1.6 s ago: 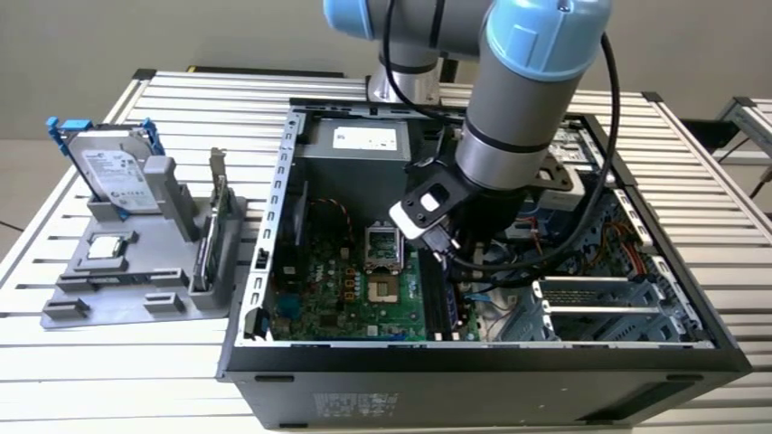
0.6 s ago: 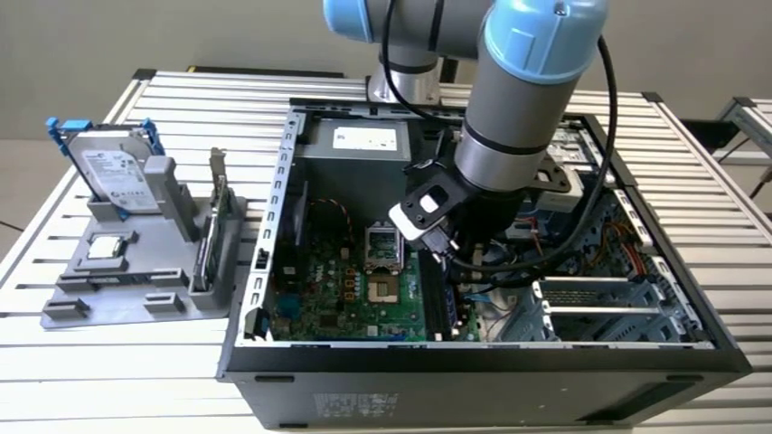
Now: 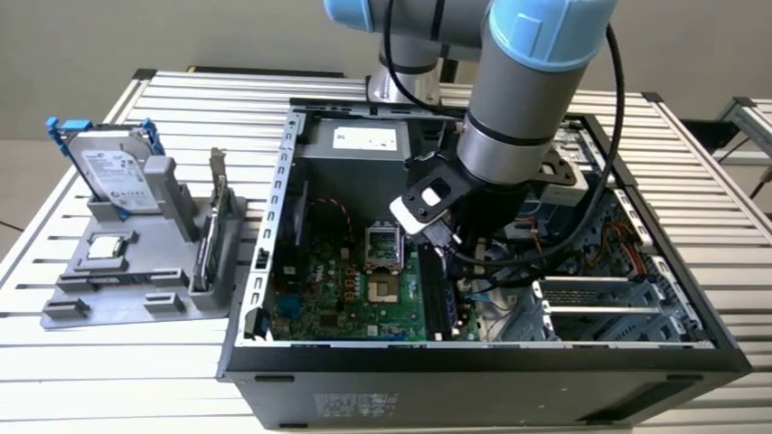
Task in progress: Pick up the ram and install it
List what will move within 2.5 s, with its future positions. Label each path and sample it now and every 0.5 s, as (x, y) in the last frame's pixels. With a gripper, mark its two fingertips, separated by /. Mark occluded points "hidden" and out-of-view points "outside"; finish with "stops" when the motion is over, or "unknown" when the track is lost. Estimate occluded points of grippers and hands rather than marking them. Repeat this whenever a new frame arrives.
gripper: (454, 277)/(454, 277) (457, 269)/(457, 269) (459, 264)/(459, 264) (460, 262)/(460, 262) (461, 258)/(461, 258) (462, 255)/(462, 255)

